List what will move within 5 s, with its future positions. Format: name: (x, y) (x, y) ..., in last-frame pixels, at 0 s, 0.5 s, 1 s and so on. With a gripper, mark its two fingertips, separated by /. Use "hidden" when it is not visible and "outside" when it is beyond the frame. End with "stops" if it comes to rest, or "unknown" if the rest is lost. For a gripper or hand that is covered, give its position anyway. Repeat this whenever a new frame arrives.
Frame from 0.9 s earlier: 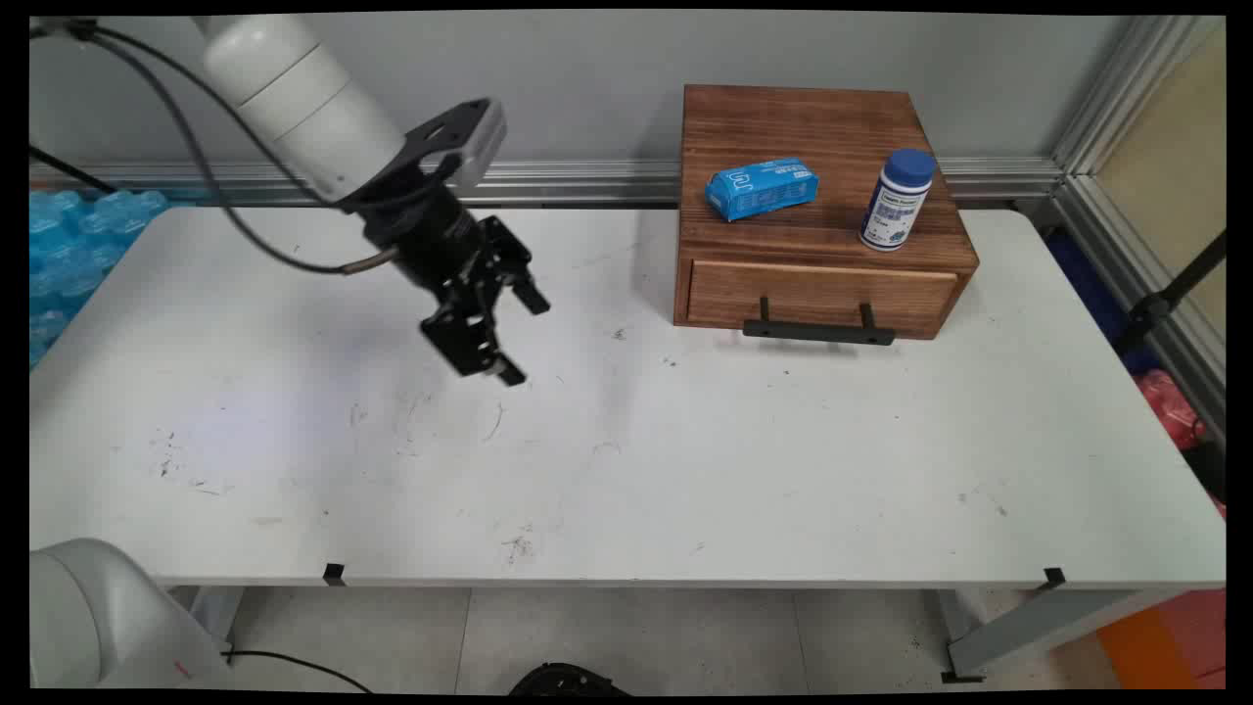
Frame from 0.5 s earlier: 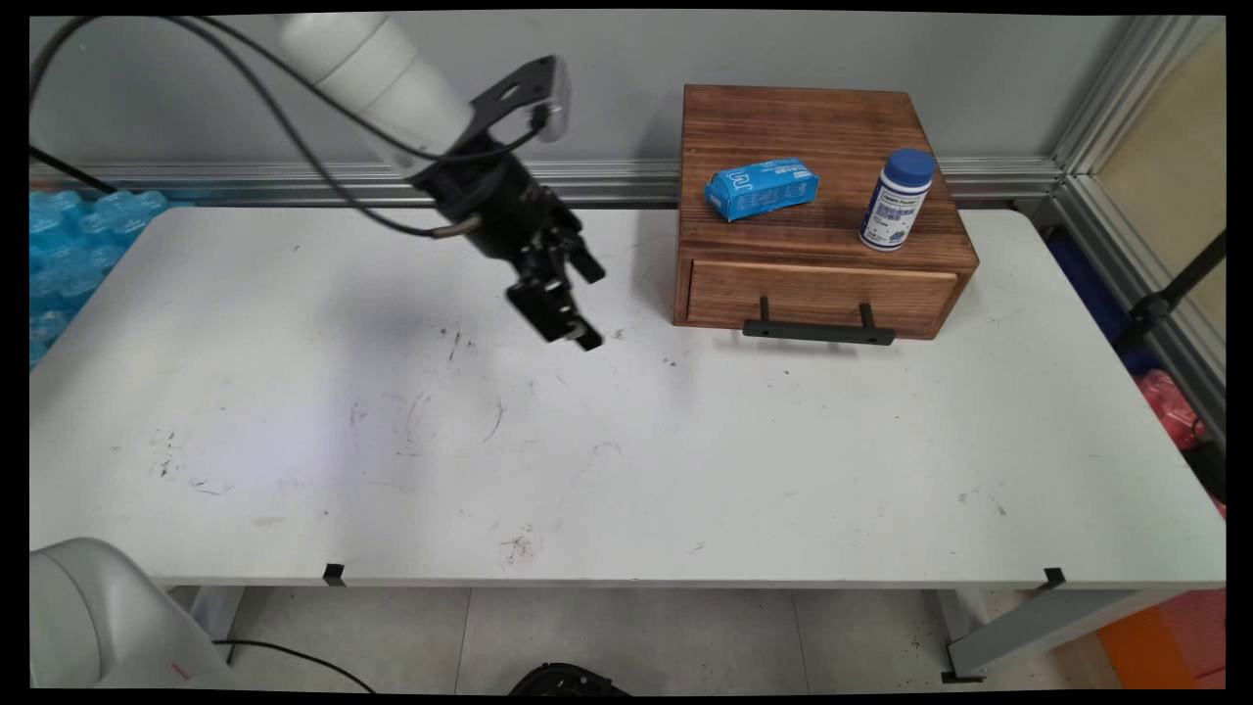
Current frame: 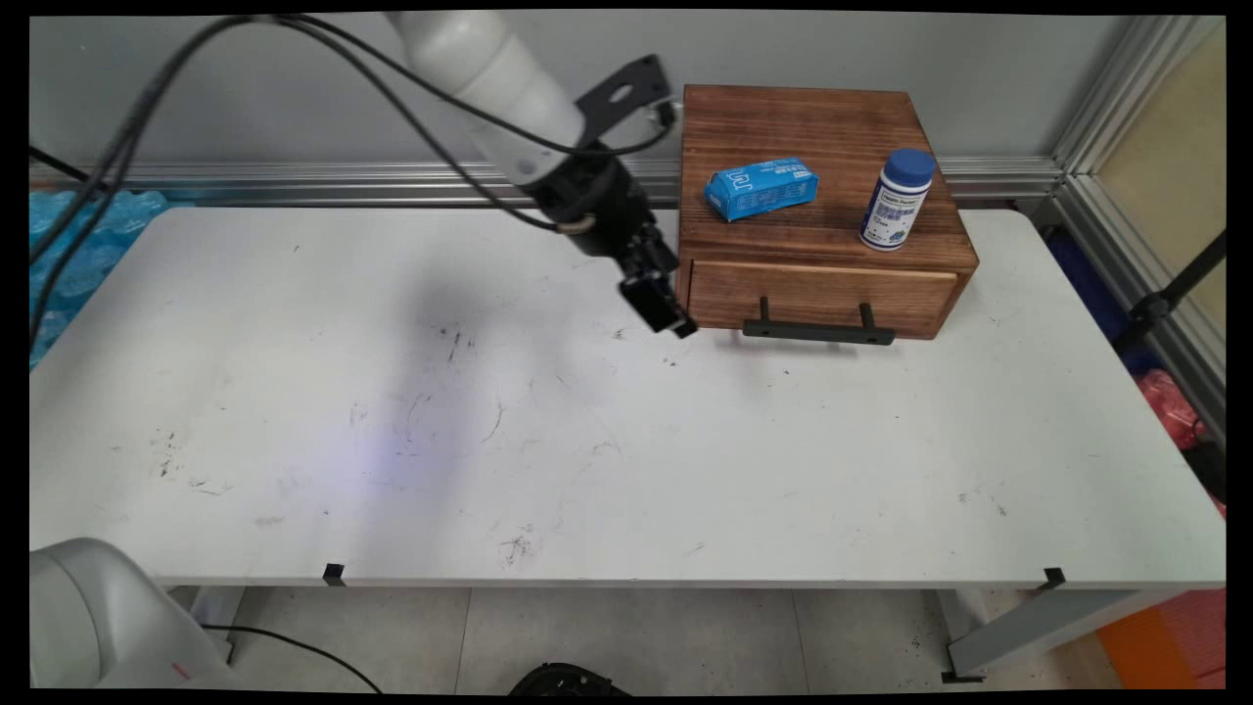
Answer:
wooden drawer with black handle: (818, 300) (818, 300) (818, 300) (818, 300) (818, 300) (819, 303) (821, 309) (823, 316) (827, 327) (832, 342) (835, 354)
black robot gripper: (687, 331)/(671, 266) (743, 337)/(727, 275) (790, 351)/(774, 292) (817, 366)/(802, 307) (824, 379)/(812, 319) (823, 394)/(812, 331) (820, 411)/(811, 345) (818, 429)/(809, 358) (815, 455)/(808, 381) (812, 488)/(807, 410) (815, 518)/(808, 437)

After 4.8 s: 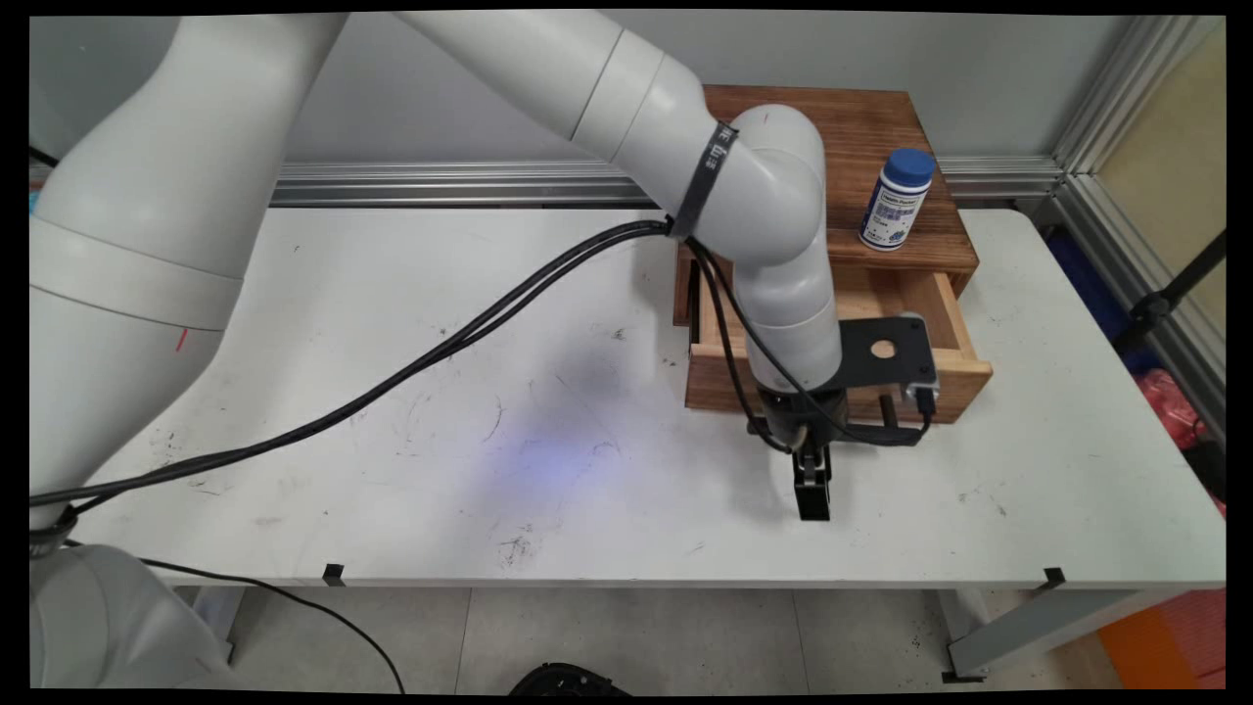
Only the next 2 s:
wooden drawer with black handle: (834, 349) (838, 363) (843, 381) (847, 394) (851, 406)
black robot gripper: (812, 505)/(807, 425) (818, 538)/(810, 454) (822, 580)/(814, 489) (825, 609)/(817, 514) (827, 637)/(820, 538)

